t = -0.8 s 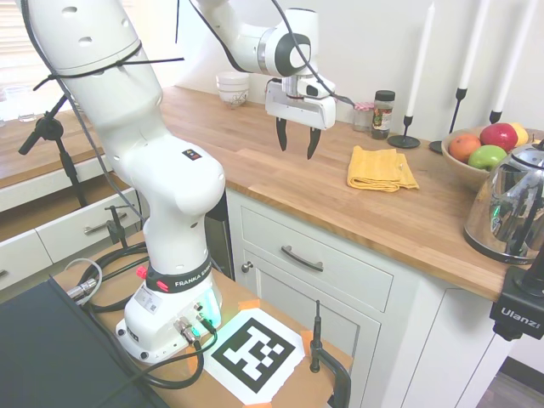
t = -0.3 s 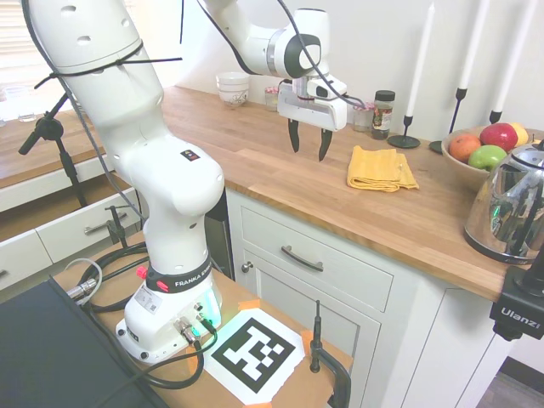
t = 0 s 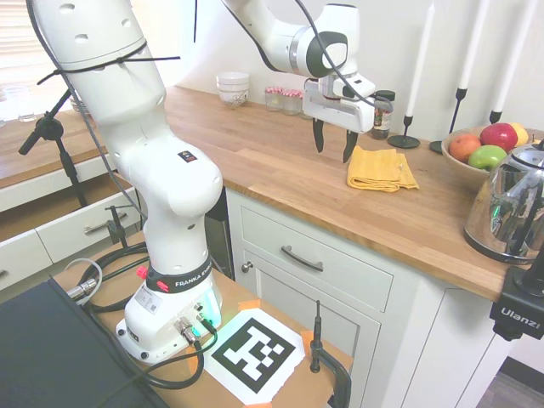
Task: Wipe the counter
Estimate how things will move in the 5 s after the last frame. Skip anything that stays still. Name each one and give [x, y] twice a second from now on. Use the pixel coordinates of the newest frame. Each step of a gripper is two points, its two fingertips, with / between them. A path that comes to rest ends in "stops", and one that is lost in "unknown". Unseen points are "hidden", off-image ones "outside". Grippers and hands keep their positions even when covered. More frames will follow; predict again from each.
yellow cloth: [380, 169] [380, 169] [380, 169] [380, 169] [381, 169] [384, 170] [388, 171] [393, 173] [393, 173] [374, 163] [325, 150]
gripper: [345, 158]/[322, 148] [389, 165]/[364, 154] [395, 176]/[370, 164] [395, 190]/[371, 177] [396, 191]/[373, 178] [398, 192]/[376, 178] [398, 189]/[385, 181] [396, 187]/[391, 184] [394, 185]/[394, 185] [376, 174]/[376, 174] [330, 158]/[330, 158]

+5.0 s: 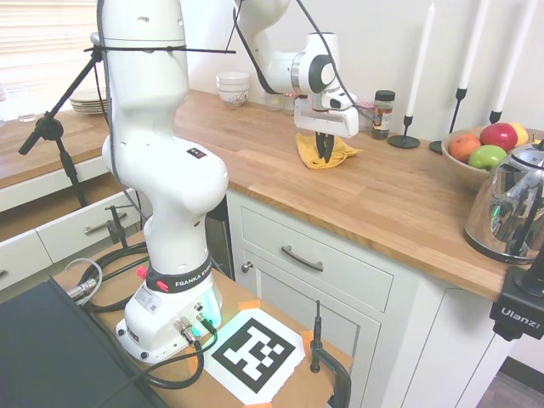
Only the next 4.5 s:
yellow cloth: [325, 150] [292, 145] [284, 144] [321, 153] [364, 165] [388, 174] [400, 178] stops
gripper: [330, 158]/[330, 158] [293, 150]/[293, 150] [290, 149]/[290, 149] [323, 157]/[323, 157] [371, 175]/[371, 175] [391, 186]/[391, 186] [404, 193]/[404, 193] [405, 194]/[404, 194] [411, 199]/[400, 191] [421, 190]/[399, 177]

